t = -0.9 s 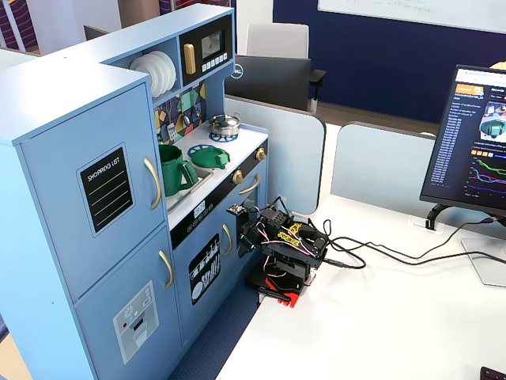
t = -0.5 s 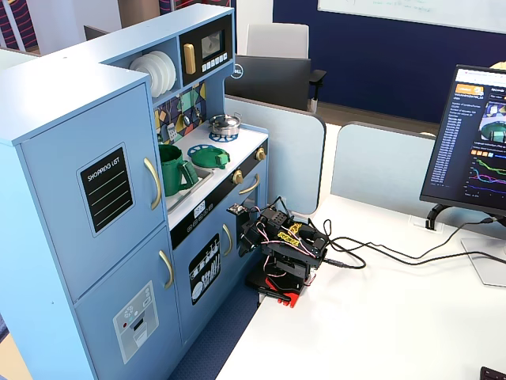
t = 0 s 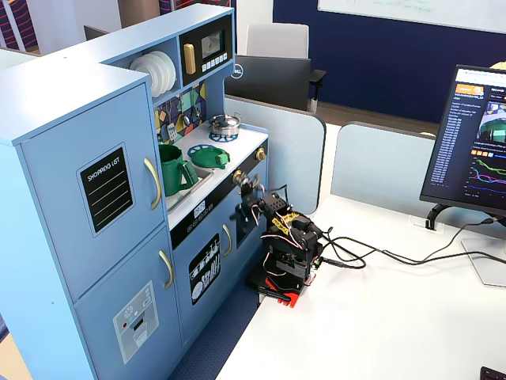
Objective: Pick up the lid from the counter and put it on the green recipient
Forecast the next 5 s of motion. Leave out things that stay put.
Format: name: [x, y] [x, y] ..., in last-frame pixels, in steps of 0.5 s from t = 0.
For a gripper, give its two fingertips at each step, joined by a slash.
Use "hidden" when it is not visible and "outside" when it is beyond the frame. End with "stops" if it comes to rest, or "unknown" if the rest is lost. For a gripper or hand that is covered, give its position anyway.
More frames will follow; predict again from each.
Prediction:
green lid: [210, 158] [210, 158] [210, 158] [210, 158] [206, 152] [185, 131] [168, 141] [169, 145] [170, 151] stops
black robot gripper: [229, 218]/[233, 215] [221, 180]/[227, 178] [214, 170]/[225, 165] [210, 164]/[223, 157] [211, 154]/[218, 149] [193, 133]/[202, 129] [175, 141]/[183, 136] [174, 144]/[183, 139] [176, 150]/[185, 144] stops

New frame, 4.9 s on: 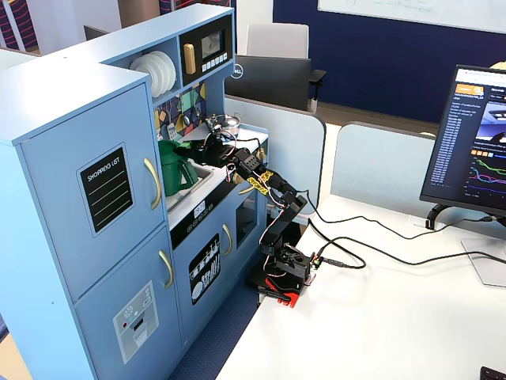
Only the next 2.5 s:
black robot gripper: [173, 150]/[185, 142] [175, 149]/[191, 137] [220, 200]/[227, 196] [224, 254]/[228, 251] [230, 255]/[233, 253] [236, 257]/[239, 255]

